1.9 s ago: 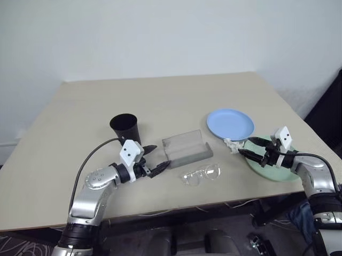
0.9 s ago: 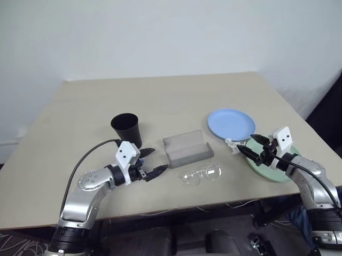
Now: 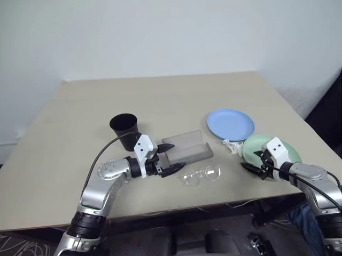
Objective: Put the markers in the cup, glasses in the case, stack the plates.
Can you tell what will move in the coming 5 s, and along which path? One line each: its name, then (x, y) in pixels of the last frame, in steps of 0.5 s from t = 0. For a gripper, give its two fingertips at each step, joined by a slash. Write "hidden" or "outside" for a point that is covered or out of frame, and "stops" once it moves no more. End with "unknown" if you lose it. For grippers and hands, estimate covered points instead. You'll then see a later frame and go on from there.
green plate: (273, 158) (273, 158) (276, 149) (287, 143) (281, 112) (245, 110) (231, 119) stops
right gripper: (253, 153)/(240, 163) (254, 155)/(241, 165) (256, 149)/(250, 156) (260, 140)/(255, 144) (258, 118)/(253, 123) (231, 117)/(226, 120) (223, 114)/(217, 121) (238, 123)/(229, 136) (242, 134)/(233, 150) (241, 141)/(234, 153) (239, 142)/(235, 147)

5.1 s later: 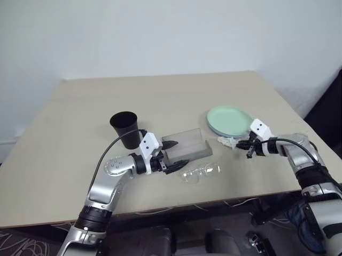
crumpled white tissue: (230, 142) (236, 116) (234, 124) stops
clear glasses: (201, 173) (201, 173) (201, 173) (201, 173) (201, 173) (201, 173) (201, 173) (204, 174) (200, 163) (201, 141) (193, 145)
left gripper: (178, 142)/(190, 160) (178, 142)/(190, 160) (177, 142)/(189, 159) (192, 146)/(198, 167) (200, 155)/(202, 175) (204, 163)/(205, 172) (205, 165)/(205, 173) (205, 169)/(205, 171) (197, 158)/(198, 161) (197, 137)/(197, 139) (193, 138)/(193, 140)
right gripper: (238, 142)/(236, 145) (243, 118)/(240, 121) (245, 116)/(231, 127) (234, 135)/(224, 149) (230, 142)/(220, 157) (230, 143)/(221, 159) (230, 143)/(223, 159) (230, 142)/(222, 159) (233, 136)/(224, 152) (231, 134)/(222, 150) (230, 135)/(221, 151)

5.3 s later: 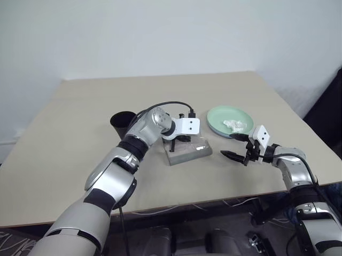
clear glasses: (189, 148) (189, 149) (188, 151) (189, 153) (189, 154) (189, 154) (189, 154) (189, 155) stops
gray glasses case: (186, 148) (186, 148) (186, 148) (187, 150) (187, 152) (187, 152) (187, 152) (188, 153) (188, 153) (189, 156) (190, 158)
left gripper: (190, 139)/(190, 141) (191, 141)/(191, 144) (189, 145)/(189, 150) (190, 137)/(193, 147) (189, 128)/(191, 134) (179, 134)/(180, 136) (188, 137)/(188, 139) (193, 150)/(193, 152) (179, 135)/(180, 137) (183, 141)/(183, 143) (188, 152)/(188, 154)
right gripper: (229, 135)/(220, 151) (229, 136)/(220, 152) (228, 136)/(218, 151) (226, 136)/(217, 151) (225, 136)/(216, 151) stops

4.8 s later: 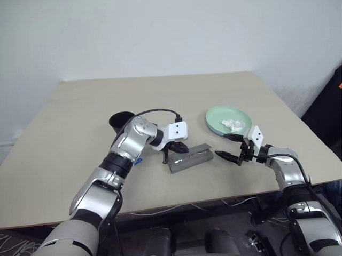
blue-capped marker: (124, 170) hidden (120, 171) (120, 171) (120, 171) (120, 171) (120, 171) (123, 167) (139, 144) (155, 121) (142, 94)
left gripper: (188, 149)/(189, 151) (188, 155)/(188, 157) (167, 152)/(168, 155) (133, 159)/(135, 167) (112, 158)/(118, 175) (108, 162)/(117, 182) (111, 164)/(122, 181) (118, 163)/(126, 181) (136, 144)/(141, 155) (153, 125)/(156, 130) (139, 99)/(143, 101)
right gripper: (223, 135)/(214, 151) (222, 135)/(214, 151) (221, 134)/(213, 151) (217, 133)/(210, 150) (215, 136)/(207, 152) stops

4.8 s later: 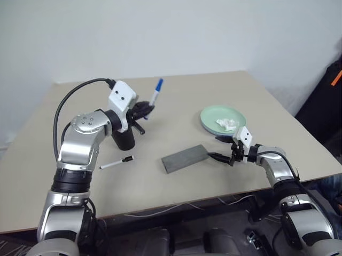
blue-capped marker: (154, 99) (128, 92) (122, 99) (122, 105) hidden hidden (119, 129) stops
left gripper: (151, 104)/(154, 107) (125, 96)/(130, 97) (120, 104)/(124, 104) (122, 108)/(128, 110) (130, 103)/(138, 111) (131, 120)/(141, 138) (118, 133)/(123, 154) (113, 144)/(116, 163) (110, 153)/(112, 172) (111, 161)/(112, 168) (115, 166)/(116, 169)

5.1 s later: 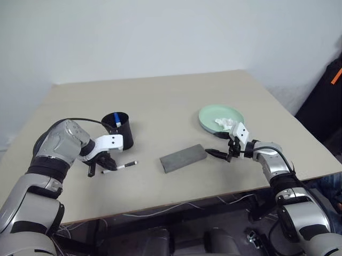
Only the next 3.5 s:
black-capped marker: (120, 167) (148, 153) (142, 108) (118, 98) (110, 102) (114, 111) (117, 127) hidden
left gripper: (115, 167)/(116, 170) (144, 153)/(145, 156) (141, 111)/(144, 113) (117, 100)/(122, 101) (108, 103)/(113, 104) (107, 106)/(115, 108) (104, 104)/(125, 109) (132, 108)/(148, 117)
right gripper: (213, 134)/(205, 150) (213, 134)/(205, 150) (213, 134)/(205, 150) (213, 135)/(205, 151) (212, 134)/(204, 151) (211, 129)/(204, 144) (211, 128)/(204, 143) (215, 124)/(209, 139)

